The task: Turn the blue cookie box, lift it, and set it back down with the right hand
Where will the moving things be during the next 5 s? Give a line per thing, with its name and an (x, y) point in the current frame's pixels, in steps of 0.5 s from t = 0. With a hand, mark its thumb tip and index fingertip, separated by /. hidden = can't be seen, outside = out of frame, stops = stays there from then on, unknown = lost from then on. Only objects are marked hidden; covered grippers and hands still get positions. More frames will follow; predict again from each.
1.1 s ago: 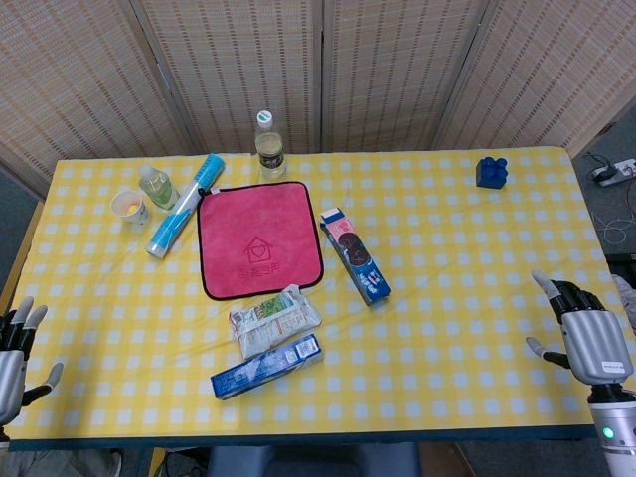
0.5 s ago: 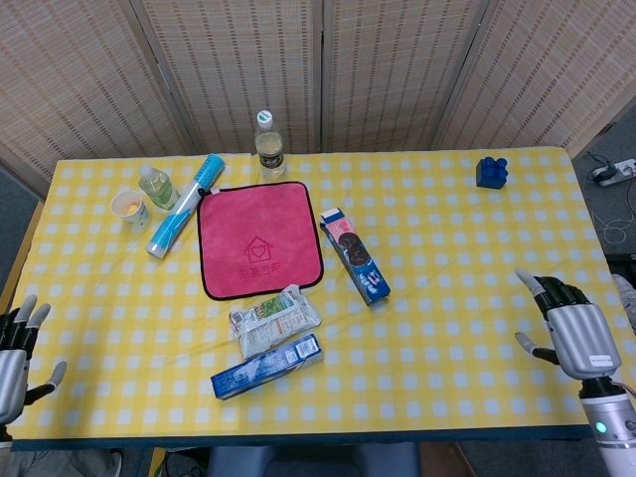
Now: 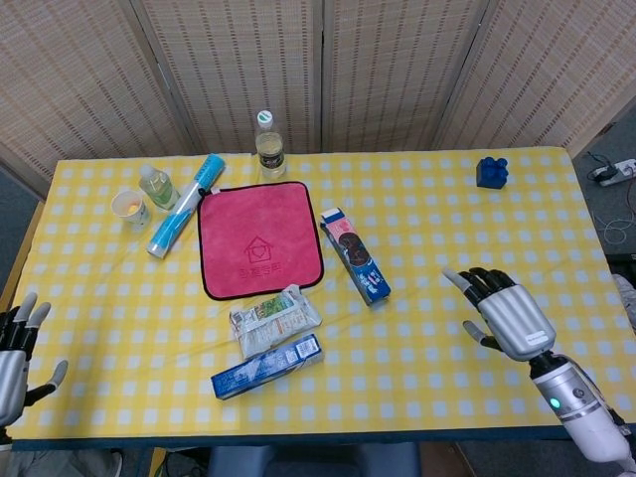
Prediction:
blue and pink cookie box: (355, 256) (355, 256) (355, 256) (357, 255) (373, 247) (397, 240) (397, 241) (397, 241) (395, 245) (390, 253) (389, 254)
left robot hand: (66, 362)/(49, 304) (62, 366)/(44, 308) (60, 369)/(40, 310) (58, 371)/(38, 313) (57, 372)/(37, 315) (60, 372)/(41, 314) (61, 372)/(43, 315) stops
right robot hand: (465, 323)/(443, 269) (400, 317)/(363, 285) (373, 312)/(336, 288) (367, 311)/(336, 287) (389, 301)/(367, 277) (427, 278)/(408, 240) (437, 275)/(414, 215) (426, 275)/(411, 215) (405, 275)/(392, 217) (381, 285)/(362, 228) (404, 273)/(386, 217)

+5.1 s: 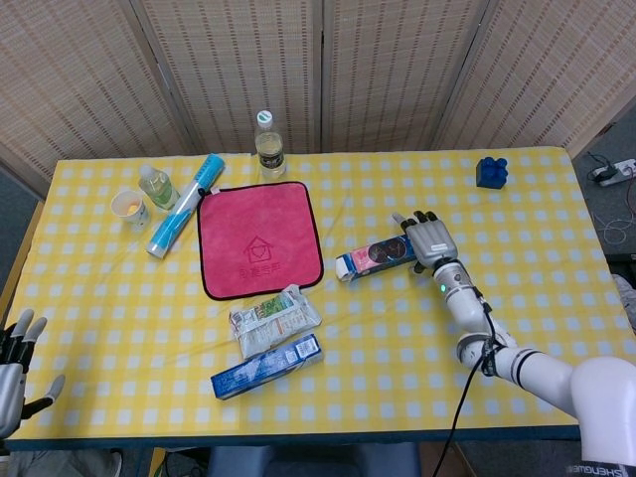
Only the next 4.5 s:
blue and pink cookie box: (389, 254) (389, 254) (387, 256) (385, 257) (402, 246) (389, 244) (377, 275) (388, 296) (402, 305) (401, 304)
left robot hand: (63, 377)/(45, 318) (65, 377)/(48, 320) (67, 375)/(51, 318) (70, 374)/(54, 316) (73, 373)/(57, 314) (72, 373)/(55, 315) (72, 373)/(56, 315) (74, 372)/(60, 314) (78, 370)/(65, 312) (84, 360)/(69, 303)
right robot hand: (411, 269)/(394, 214) (419, 270)/(412, 230) (423, 270)/(414, 232) (424, 266)/(414, 231) (441, 249)/(427, 212) (427, 255)/(416, 218) (419, 284)/(410, 250) (435, 302)/(429, 258) (462, 308)/(458, 244) (524, 310)/(526, 267)

